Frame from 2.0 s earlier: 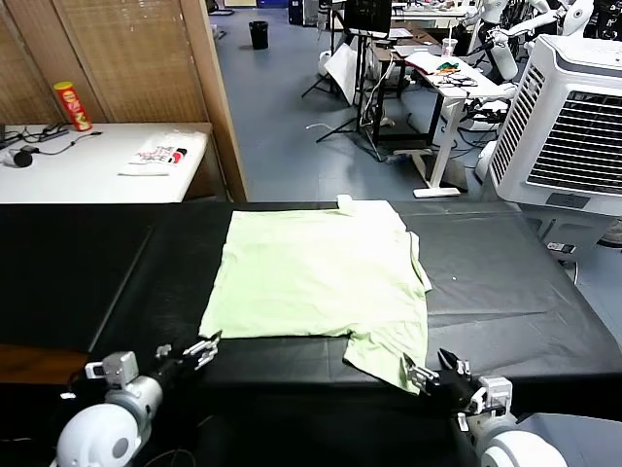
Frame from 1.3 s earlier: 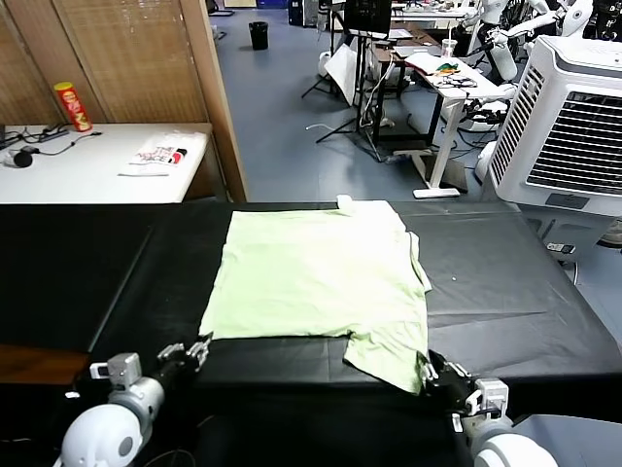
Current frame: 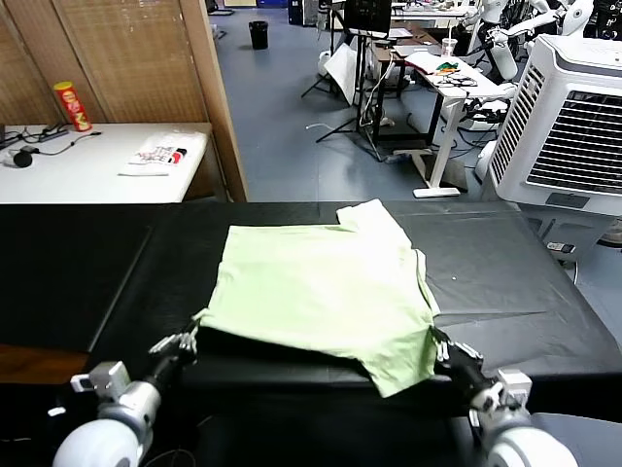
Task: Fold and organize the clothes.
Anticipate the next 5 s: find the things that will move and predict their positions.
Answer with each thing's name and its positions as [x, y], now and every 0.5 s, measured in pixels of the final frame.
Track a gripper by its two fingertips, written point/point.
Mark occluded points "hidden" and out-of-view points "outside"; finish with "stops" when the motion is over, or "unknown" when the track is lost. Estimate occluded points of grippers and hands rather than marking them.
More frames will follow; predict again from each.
light green polo shirt: [330, 291] [322, 274] [318, 268] [317, 267] [318, 269] [318, 269] [318, 269] [319, 272] [320, 287] [318, 300] [317, 305]
robot's left gripper: [201, 316]/[204, 316] [203, 295]/[206, 295] [199, 289]/[202, 288] [197, 287]/[200, 287] [174, 290]/[207, 287] [179, 312]/[213, 309] [182, 312]/[214, 308] [204, 313]/[208, 313] [195, 332]/[198, 332] [188, 347]/[202, 347] [173, 349]/[212, 350]
robot's right gripper: [428, 298]/[425, 298] [414, 282]/[411, 282] [413, 287]/[410, 287] [415, 284]/[405, 284] [439, 304]/[405, 308] [425, 320]/[397, 326] [416, 322]/[402, 325] [420, 328]/[417, 329] [429, 352]/[425, 353] [452, 366]/[416, 372] [455, 359]/[415, 365]

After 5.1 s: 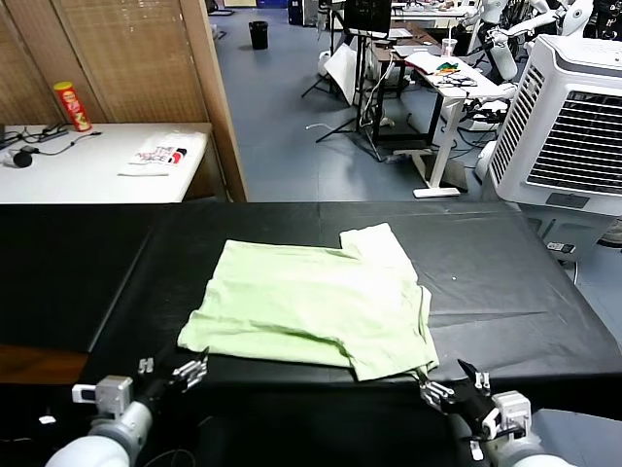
robot's left gripper: [172, 348]/[212, 350] [168, 342]/[208, 342] [167, 341]/[207, 341] [167, 339]/[206, 339] [168, 314]/[207, 311] [192, 246]/[225, 244] [205, 257]/[235, 254] [218, 253]/[246, 249] [231, 253]/[242, 252] [232, 247]/[235, 247] [219, 247]/[221, 247]
robot's right gripper: [453, 358]/[413, 364] [435, 364]/[413, 370] [433, 368]/[428, 369] [452, 367]/[426, 374] [467, 300]/[427, 306] [442, 230]/[409, 233] [416, 229]/[387, 231] [411, 234]/[382, 235] [395, 237]/[387, 238] [394, 229]/[392, 229] [408, 235]/[405, 235]

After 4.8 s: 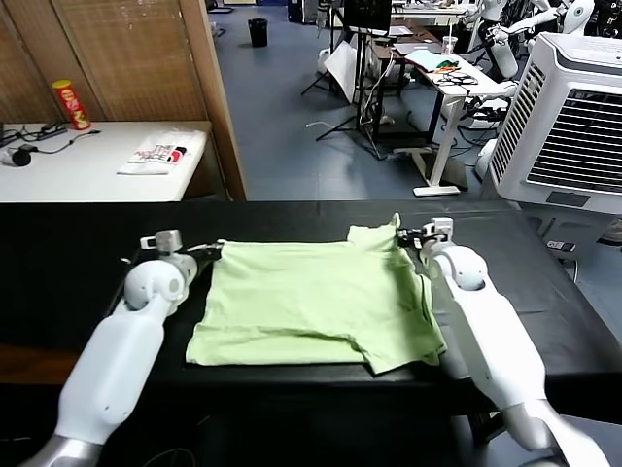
light green polo shirt: [324, 303] [322, 312] [321, 322] [319, 325] [318, 327] [318, 328] [318, 328] [318, 328] [317, 326] [318, 321] [318, 318]
robot's left gripper: [224, 244]/[227, 244] [211, 266]/[214, 266] [206, 288]/[209, 289] [201, 306]/[204, 307] [200, 320]/[203, 321] [190, 317]/[215, 321] [188, 295]/[223, 295] [197, 302]/[228, 299] [210, 304]/[217, 303] [212, 297]/[214, 296] [208, 288]/[220, 287]
robot's right gripper: [403, 228]/[401, 228] [416, 257]/[413, 257] [420, 291]/[417, 291] [423, 302]/[421, 303] [426, 312]/[423, 312] [450, 289]/[421, 295] [425, 274]/[395, 280] [410, 281]/[387, 285] [405, 285]/[395, 287] [411, 280]/[407, 281] [422, 272]/[397, 275]

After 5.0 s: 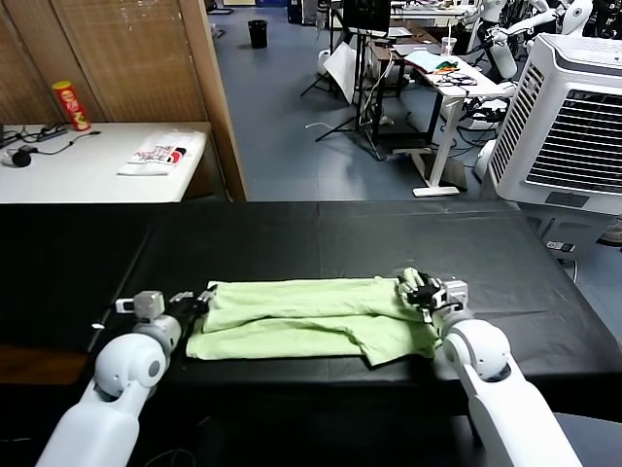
light green polo shirt: [318, 318] [318, 318] [318, 318] [306, 316] [293, 313] [270, 308] [266, 303] [276, 305] stops
robot's left gripper: [208, 288]/[220, 287] [188, 289]/[222, 287] [194, 318]/[229, 317] [217, 324]/[224, 324] [177, 303]/[181, 304] [134, 286]/[139, 287] [251, 291]/[255, 292] [301, 290]/[305, 290] [302, 287]/[334, 288] [224, 284]/[260, 286] [194, 295]/[230, 294]
robot's right gripper: [422, 272]/[397, 275] [443, 274]/[408, 278] [461, 276]/[424, 280] [460, 274]/[422, 279] [464, 274]/[426, 277] [463, 281]/[425, 284] [475, 288]/[436, 291] [474, 290]/[435, 293] [448, 287]/[411, 293] [368, 279]/[335, 292] [350, 275]/[319, 290]

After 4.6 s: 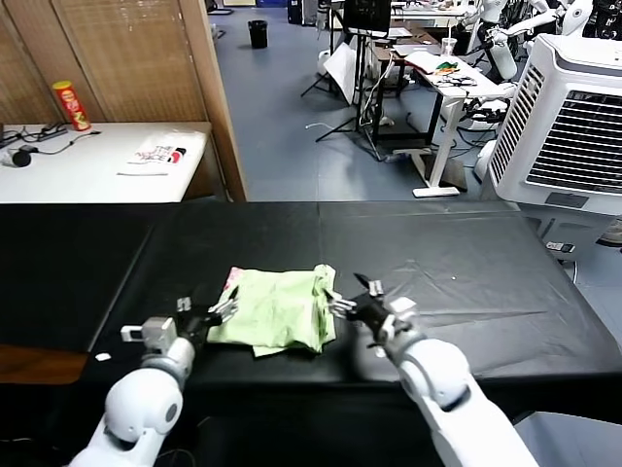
light green polo shirt: [275, 309] [277, 308] [279, 308] [271, 307] [260, 306] [191, 305] [200, 307] [208, 309] [220, 309] [243, 301] [267, 293]
robot's left gripper: [211, 287]/[247, 288] [197, 294]/[232, 291] [217, 298]/[243, 288] [228, 303]/[247, 292] [224, 299]/[227, 297] [155, 289]/[158, 289] [120, 248]/[125, 249] [255, 290]/[275, 295] [251, 285]/[289, 298] [226, 292]/[266, 302] [205, 298]/[246, 305]
robot's right gripper: [353, 276]/[321, 289] [353, 272]/[322, 286] [361, 264]/[328, 272] [365, 266]/[330, 274] [388, 273]/[352, 281] [408, 281]/[372, 288] [405, 286]/[369, 293] [398, 296]/[363, 303] [339, 294]/[307, 297] [288, 292]/[263, 292] [301, 275]/[298, 275]

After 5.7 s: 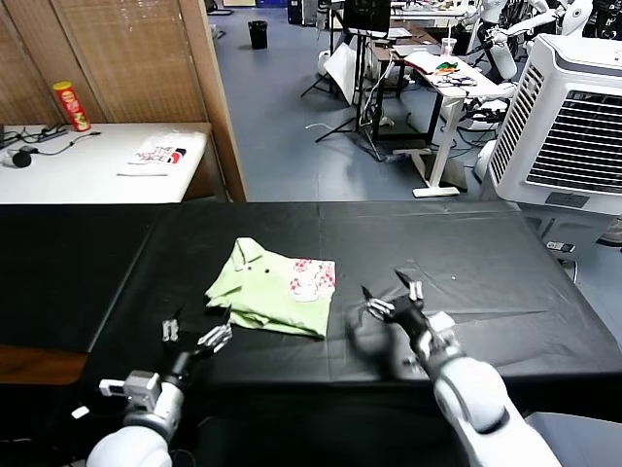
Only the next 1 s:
robot's left gripper: [195, 303]/[236, 306] [174, 330]/[217, 333] [155, 378]/[200, 380]
robot's right gripper: [388, 269]/[355, 282] [442, 322]/[400, 331] [466, 408]/[418, 408]

